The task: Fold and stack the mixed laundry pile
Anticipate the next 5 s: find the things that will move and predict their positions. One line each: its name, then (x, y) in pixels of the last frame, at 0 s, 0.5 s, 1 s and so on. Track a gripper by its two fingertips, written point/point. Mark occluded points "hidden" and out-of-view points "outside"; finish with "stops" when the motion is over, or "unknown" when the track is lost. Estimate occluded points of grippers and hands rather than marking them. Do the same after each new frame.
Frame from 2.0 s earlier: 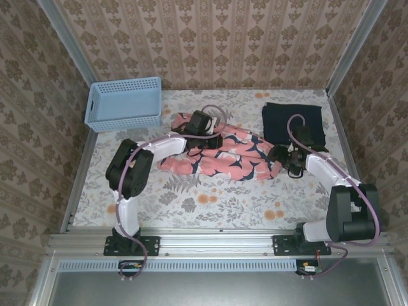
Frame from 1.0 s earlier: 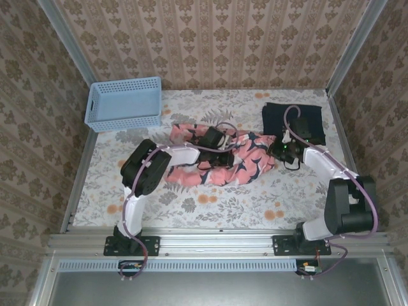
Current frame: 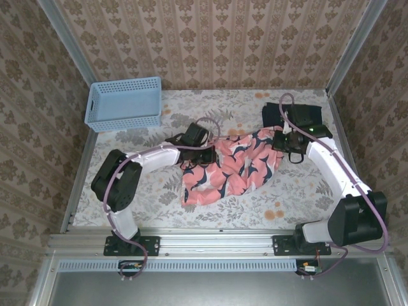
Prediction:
pink patterned shorts: (228, 164) (221, 164) (210, 166) (207, 166) (205, 166) (201, 166) (198, 167) (196, 167) (200, 164) (210, 157) (216, 153)
robot's left gripper: (214, 159)/(215, 159) (211, 167)/(211, 167) (206, 164)/(206, 164) (184, 153)/(190, 151) (173, 178)/(173, 178) (175, 176)/(175, 176) (157, 167)/(166, 163) (187, 155)/(187, 155) (186, 175)/(186, 175) (212, 138)/(214, 138) (191, 141)/(195, 141)
robot's right gripper: (276, 145)/(277, 145) (253, 140)/(254, 140) (202, 155)/(203, 154) (215, 148)/(215, 147) (204, 150)/(205, 150) (169, 175)/(185, 168) (208, 143)/(222, 141) (213, 153)/(214, 153) (219, 156)/(220, 156) (233, 169)/(240, 170) (226, 141)/(237, 139)

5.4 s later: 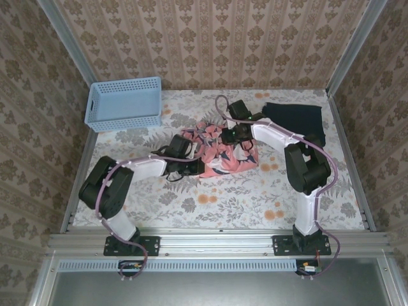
pink patterned shorts: (220, 149) (221, 149) (222, 149) (222, 149) (219, 147) (219, 147) (219, 154) (219, 162) stops
robot's left gripper: (203, 169)/(204, 169) (199, 164)/(200, 164) (201, 149)/(204, 149) (211, 138)/(211, 138) (202, 139)/(205, 138) (211, 155)/(211, 155) (208, 165)/(208, 165) (200, 159)/(208, 158) (197, 126)/(203, 124) (211, 133)/(213, 132) (215, 153)/(216, 153)
robot's right gripper: (225, 140)/(228, 140) (241, 135)/(247, 136) (238, 128)/(245, 129) (227, 137)/(227, 137) (230, 142)/(230, 142) (228, 161)/(228, 161) (233, 169)/(233, 169) (240, 165)/(242, 167) (229, 154)/(230, 154) (227, 164)/(227, 164) (227, 166)/(227, 166)

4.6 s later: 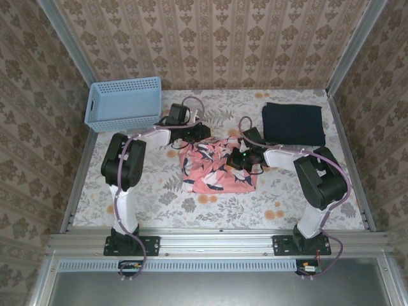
pink patterned shorts: (219, 164) (218, 162) (216, 161) (215, 160) (215, 160) (215, 160) (215, 160) (225, 150) (246, 125) (269, 113) (287, 118)
robot's left gripper: (210, 136)/(212, 135) (215, 152)/(216, 152) (200, 137)/(206, 134) (188, 151)/(192, 149) (180, 145)/(189, 141) (175, 166)/(185, 163) (179, 166)/(188, 163) (203, 155)/(203, 155) (224, 113)/(224, 113) (260, 104)/(260, 104) (263, 112)/(264, 112)
robot's right gripper: (227, 164)/(227, 164) (227, 165)/(227, 165) (238, 141)/(238, 141) (234, 144)/(234, 145) (234, 138)/(245, 142) (242, 156)/(257, 159) (238, 157)/(245, 159) (239, 153)/(239, 153) (262, 119)/(262, 120) (299, 103)/(299, 103) (316, 116)/(316, 116)

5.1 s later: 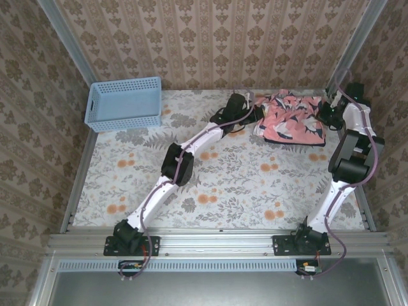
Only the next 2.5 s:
robot's left gripper: (263, 113)/(263, 113) (248, 121)/(263, 117) (185, 110)/(204, 110) (121, 153)/(142, 146) (120, 151)/(141, 148) (123, 145)/(145, 144)
robot's right gripper: (317, 118)/(318, 119) (317, 117)/(335, 129) (278, 136)/(300, 139) (270, 144)/(292, 143) (278, 140)/(300, 142) (276, 139)/(298, 141)

